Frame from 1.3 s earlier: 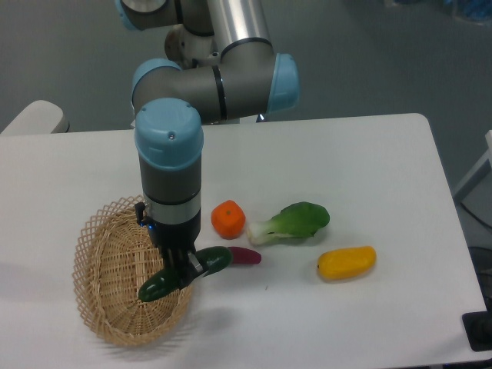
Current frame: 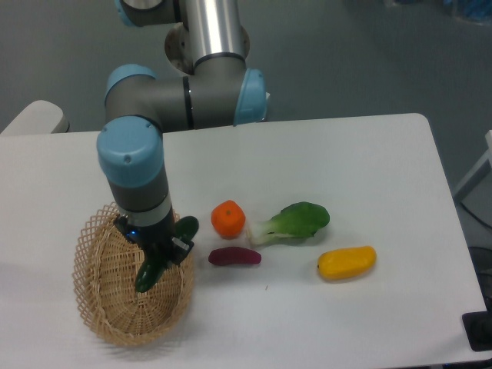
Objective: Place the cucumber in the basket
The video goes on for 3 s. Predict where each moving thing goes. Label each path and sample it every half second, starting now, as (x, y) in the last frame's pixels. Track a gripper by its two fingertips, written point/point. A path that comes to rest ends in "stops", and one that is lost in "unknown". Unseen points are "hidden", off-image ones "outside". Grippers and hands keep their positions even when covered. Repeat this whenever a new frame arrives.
dark green cucumber: (165, 253) (145, 251) (138, 256) (133, 260) (135, 263) (136, 268) (136, 268)
gripper: (166, 263)/(158, 259) (144, 260)/(135, 257) (133, 267)/(124, 265) (134, 270)/(125, 267) (140, 273)/(121, 268) (145, 278)/(105, 266) (163, 301)/(121, 284)

